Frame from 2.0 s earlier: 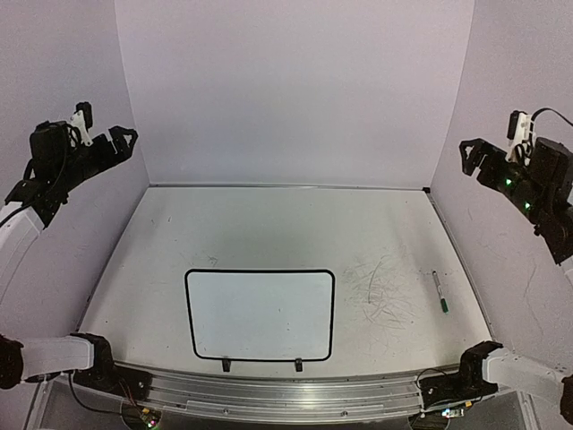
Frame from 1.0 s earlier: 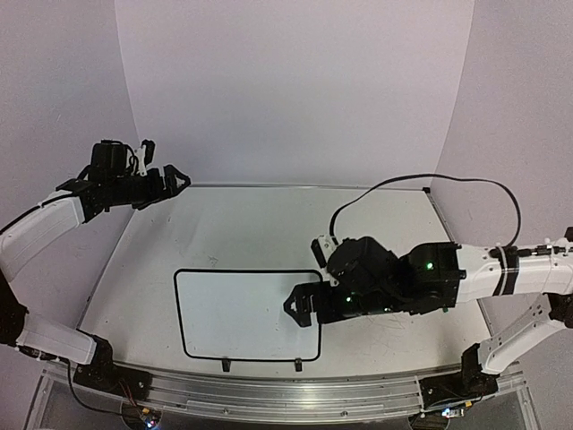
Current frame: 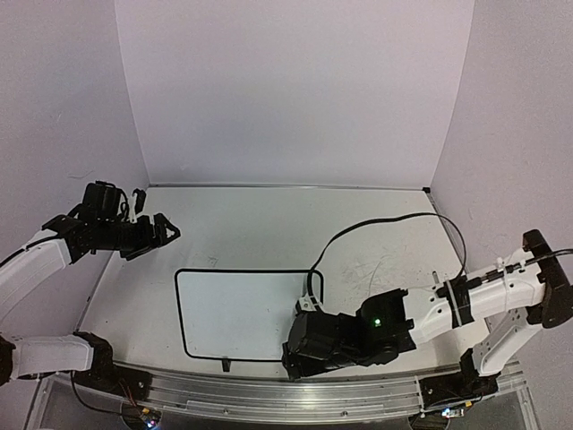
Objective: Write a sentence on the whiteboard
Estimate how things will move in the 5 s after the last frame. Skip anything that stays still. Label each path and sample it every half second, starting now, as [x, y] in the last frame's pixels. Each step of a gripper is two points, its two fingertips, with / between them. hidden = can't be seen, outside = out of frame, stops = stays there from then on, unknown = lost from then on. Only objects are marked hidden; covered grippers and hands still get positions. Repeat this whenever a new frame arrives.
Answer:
black-framed whiteboard: [249, 314] [251, 313] [251, 313] [250, 314] [249, 314] [249, 314] [273, 299] [296, 273] [296, 255] stops
left gripper: [180, 235]/[176, 230] [178, 237]/[175, 233] [177, 235]/[173, 231] [176, 234]/[172, 230] [174, 233]/[171, 229] [174, 229]/[170, 226] [176, 227]/[173, 223] [190, 233]/[187, 229] [217, 244]/[213, 240] [235, 248]/[231, 244] [249, 254]/[246, 249]
right gripper: [284, 363]/[286, 350] [286, 369]/[286, 355] [287, 369]/[287, 356] [285, 369]/[285, 357] [284, 368]/[284, 358] [288, 365]/[288, 357] [312, 345]/[312, 338] [328, 315]/[328, 309] [326, 296]/[326, 289] [331, 282]/[333, 273] [353, 231]/[357, 227]

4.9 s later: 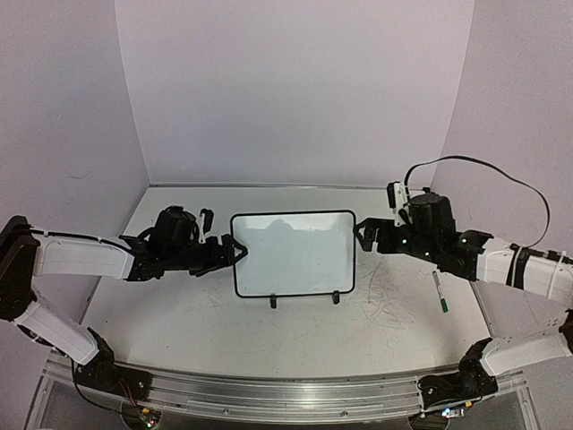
left gripper: [247, 253]/[244, 248] [257, 258]/[254, 253] [261, 255]/[257, 249] [258, 248]/[254, 243] [255, 245]/[251, 239] [253, 239]/[248, 234] [249, 236]/[245, 231] [246, 236]/[242, 231] [245, 236]/[241, 231] [244, 234]/[240, 230] [241, 228]/[237, 224]
right gripper: [354, 231]/[357, 227] [352, 233]/[355, 229] [348, 245]/[351, 241] [338, 272]/[341, 267] [330, 293]/[334, 286] [330, 299]/[334, 290] [333, 297]/[335, 290] [331, 292]/[332, 286] [333, 290]/[336, 281] [345, 284]/[349, 274] [419, 254]/[428, 248]

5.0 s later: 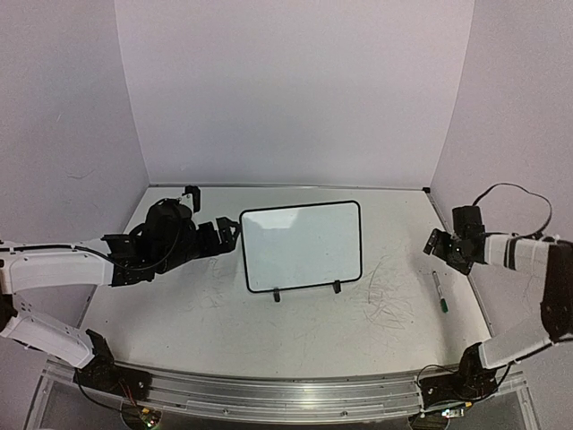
white marker pen: [439, 288] [439, 288] [437, 288] [432, 288] [429, 278] [410, 239] [370, 225] [349, 220] [346, 222] [338, 227] [336, 227]
green marker cap: [444, 305] [444, 305] [441, 305] [431, 305] [428, 296] [405, 266] [362, 253] [337, 244] [332, 244] [324, 247] [322, 247]
left gripper: [241, 228]/[237, 224] [243, 230]/[239, 226] [243, 231]/[240, 227] [243, 228]/[239, 225] [245, 226]/[241, 222] [293, 234]/[290, 229] [342, 258]/[339, 253] [342, 260]/[339, 254] [341, 260]/[338, 254] [335, 250]/[330, 245] [332, 257]/[326, 251]
right gripper: [424, 252]/[433, 246] [425, 268]/[438, 267] [426, 277]/[439, 277] [429, 277]/[434, 277] [427, 266]/[432, 266] [411, 223]/[415, 221] [372, 206]/[376, 203] [356, 202]/[360, 199] [353, 206]/[357, 202] [343, 213]/[348, 211] [342, 211]/[347, 208]

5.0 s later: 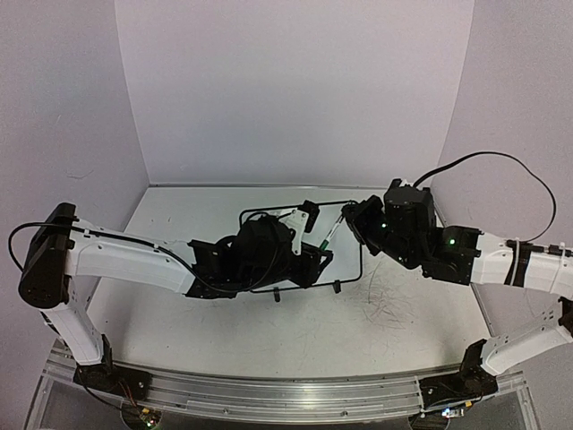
white marker pen: [336, 227] [329, 231] [322, 235] [316, 241] [320, 257] [322, 262] [322, 262] [329, 256] [364, 228] [398, 202] [413, 200]
green marker cap: [322, 247] [311, 251] [299, 255] [289, 260] [292, 271] [294, 275] [294, 275] [287, 272] [247, 254] [188, 228] hidden
left gripper: [332, 257]/[326, 251] [320, 262]/[315, 256] [307, 266]/[304, 261] [297, 272]/[294, 268] [299, 285]/[297, 280] [302, 289]/[299, 284] [301, 289]/[298, 284] [294, 286]/[291, 281] [255, 265]/[252, 261] [194, 244]/[189, 241] [194, 275]/[188, 273]
right gripper: [342, 211]/[347, 208] [343, 207]/[347, 203] [343, 202]/[347, 199] [342, 204]/[344, 200] [325, 249]/[325, 239] [317, 264]/[316, 256] [312, 267]/[310, 261] [320, 260]/[319, 255] [361, 230]/[361, 225] [393, 204]/[396, 199] [407, 201]/[411, 198]

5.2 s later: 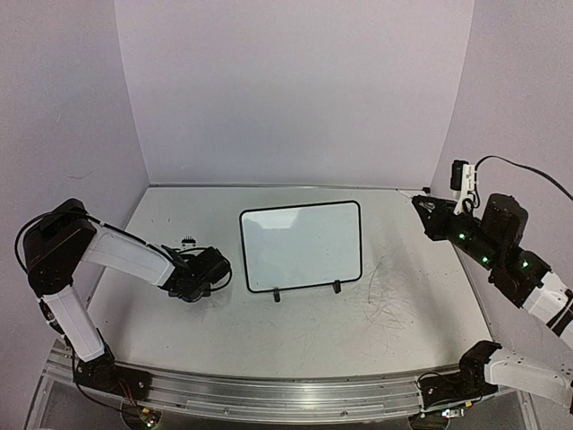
white marker pen: [418, 200] [417, 201] [416, 202] [424, 208] [407, 214] [332, 231] [284, 242] [283, 233] [280, 231] [276, 227] [275, 229]
left gripper: [194, 285]/[188, 284] [195, 286]/[187, 285] [196, 286]/[185, 285] [202, 262]/[185, 259] [193, 231]/[188, 224] [219, 234]/[216, 229] [238, 248]/[235, 243] [247, 247]/[244, 242] [253, 248]/[252, 244] [258, 250]/[257, 246] [258, 250]/[257, 246]
right gripper: [412, 201]/[415, 197] [411, 202]/[414, 199] [410, 203]/[414, 200] [418, 208]/[422, 204] [401, 214]/[405, 210] [325, 232]/[328, 228] [276, 243]/[278, 238] [275, 235]/[278, 230] [271, 232]/[274, 228] [267, 227]/[270, 224] [265, 230]/[269, 226]

